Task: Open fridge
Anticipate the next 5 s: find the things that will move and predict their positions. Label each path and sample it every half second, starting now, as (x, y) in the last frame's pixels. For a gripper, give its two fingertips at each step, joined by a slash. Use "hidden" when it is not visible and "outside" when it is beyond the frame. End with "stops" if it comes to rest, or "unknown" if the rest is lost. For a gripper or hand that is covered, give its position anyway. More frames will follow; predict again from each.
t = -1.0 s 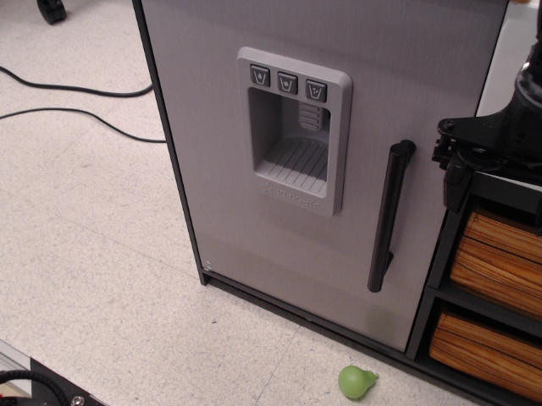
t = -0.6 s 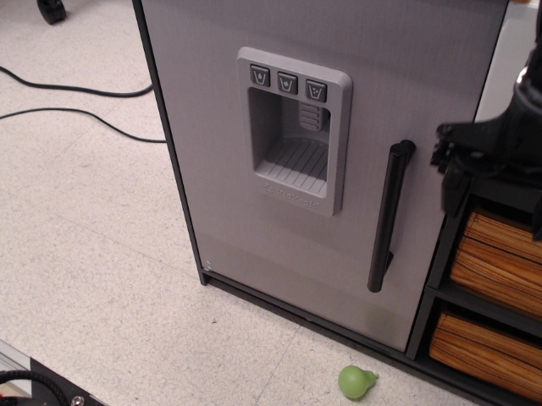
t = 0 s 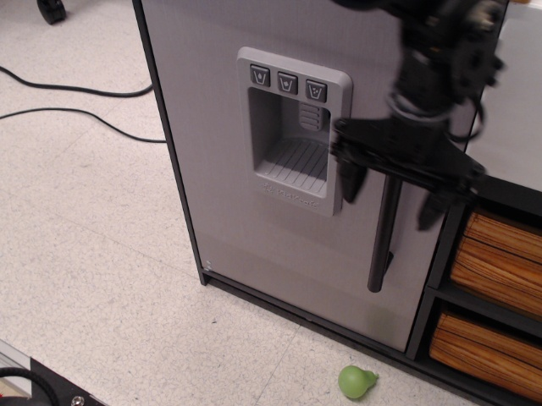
grey toy fridge door: (313, 151) (313, 151) (313, 151) (313, 151) (313, 152) (295, 171) (285, 178) (288, 177) stops
black robot gripper: (349, 202)/(423, 229) (331, 174)/(400, 201) (356, 167)/(420, 193) (379, 159)/(428, 180) (384, 162)/(408, 171) (331, 205)/(352, 219) (268, 208)/(317, 239) (283, 262)/(332, 311) (404, 313)/(463, 370) (472, 287)/(537, 332) (445, 237)/(515, 277)

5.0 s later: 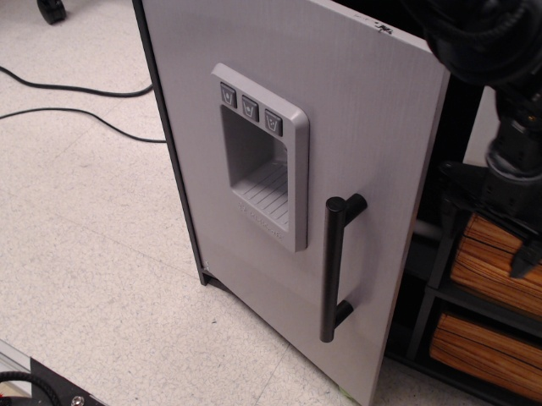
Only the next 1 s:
grey toy fridge door: (291, 175) (275, 181) (234, 189)
black robot gripper: (445, 237)/(515, 277) (390, 208)/(451, 242) (300, 222)/(357, 259)

